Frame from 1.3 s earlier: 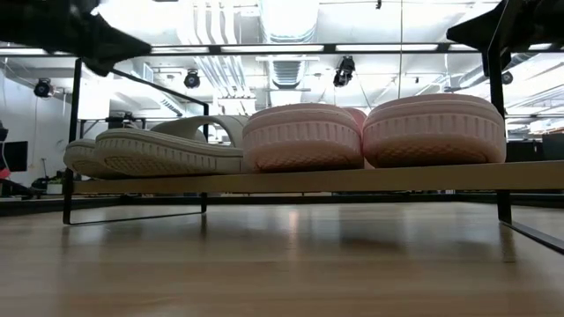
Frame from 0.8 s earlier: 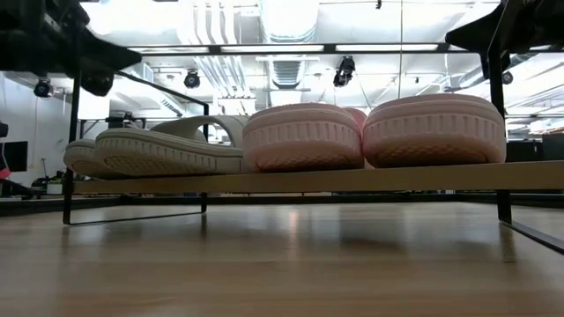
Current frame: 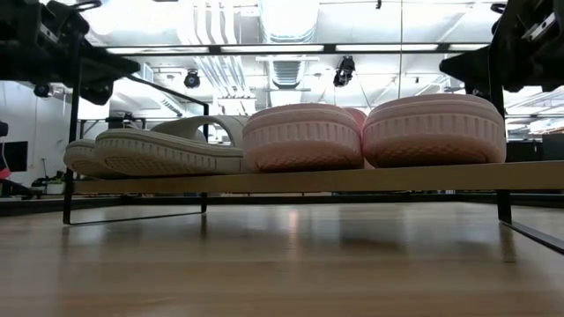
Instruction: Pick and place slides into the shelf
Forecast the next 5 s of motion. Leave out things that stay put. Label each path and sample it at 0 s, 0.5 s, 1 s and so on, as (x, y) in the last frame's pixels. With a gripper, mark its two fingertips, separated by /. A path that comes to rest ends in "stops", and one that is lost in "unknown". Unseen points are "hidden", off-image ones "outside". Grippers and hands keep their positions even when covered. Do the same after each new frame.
robot's left gripper: (138, 66)/(138, 66) (139, 85)/(139, 85) stops
robot's right gripper: (440, 65)/(440, 65) (440, 68)/(440, 68) (439, 81)/(439, 81) stops

